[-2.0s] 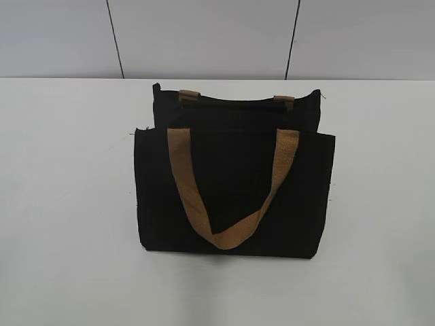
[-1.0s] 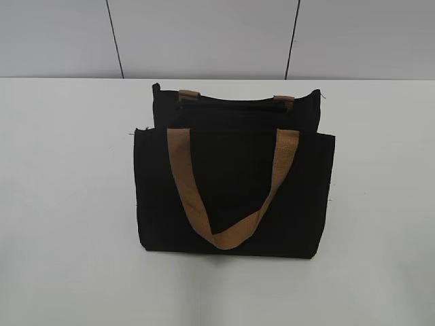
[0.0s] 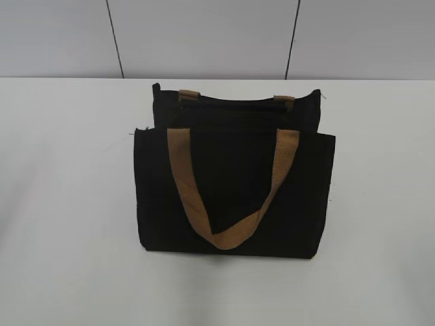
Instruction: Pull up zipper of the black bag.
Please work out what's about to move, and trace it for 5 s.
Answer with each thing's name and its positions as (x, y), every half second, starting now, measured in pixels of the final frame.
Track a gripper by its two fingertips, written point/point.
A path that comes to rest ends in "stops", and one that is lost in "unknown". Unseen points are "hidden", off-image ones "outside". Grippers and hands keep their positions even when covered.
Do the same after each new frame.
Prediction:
silver zipper pull with ring: hidden hidden hidden hidden (139, 117) (143, 114) (147, 110) stops
robot's left gripper: outside (59, 126)/(79, 140) (128, 174)/(134, 192) (169, 169)/(172, 185) (172, 166)/(172, 167) (125, 121)/(126, 122) (107, 90)/(108, 91) (109, 79)/(110, 80) (109, 70)/(110, 71) (110, 65)/(111, 65) (112, 62)/(113, 62)
robot's right gripper: outside outside outside outside outside outside outside outside outside (279, 107)/(326, 102) (129, 107)/(159, 105)

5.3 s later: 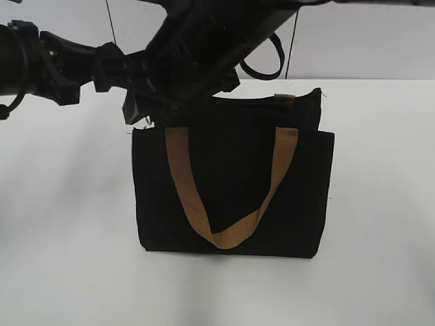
black tote bag with brown handles: (233, 175) (233, 173) (233, 173) (234, 174) (235, 175) (238, 177) (239, 174) (241, 172) (243, 172) (240, 171) (236, 175)
silver zipper pull with ring: (147, 109) hidden hidden hidden (156, 97) (195, 103) (248, 99) (276, 96) (280, 98) (303, 102) (292, 112)
robot's left gripper: (113, 61)/(114, 62) (116, 57)/(117, 58) (116, 57)/(117, 57) (108, 94)/(109, 95) (102, 111)/(103, 111) (101, 110)/(102, 111) (100, 110)/(101, 110) (101, 110)/(102, 111) (103, 111)/(104, 111) (99, 109)/(100, 109) (89, 106)/(99, 109)
robot's right gripper: (126, 116)/(148, 114) (142, 117)/(162, 117) (152, 116)/(152, 116) (150, 97)/(150, 97) (170, 106)/(170, 106) (219, 111)/(219, 111) (288, 109)/(288, 109) (304, 99)/(304, 99) (310, 101)/(310, 101) (337, 111)/(337, 111) (338, 123)/(353, 114)

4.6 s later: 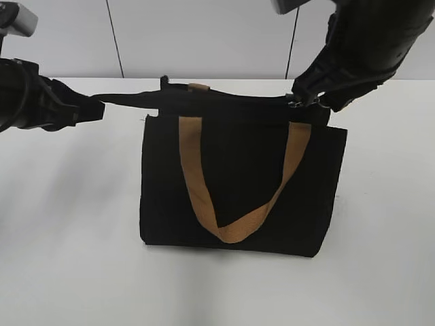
silver zipper pull with ring: (307, 103) (290, 114) stops
robot's left gripper: (99, 109)/(100, 110) (85, 104)/(100, 109) (95, 103)/(122, 108) (93, 70)/(130, 82) (27, 134)/(68, 158) outside outside stops
robot's right gripper: (341, 109)/(341, 109) (332, 127)/(354, 114) (323, 104)/(362, 79) (356, 114)/(397, 86) (431, 206)/outside outside stops

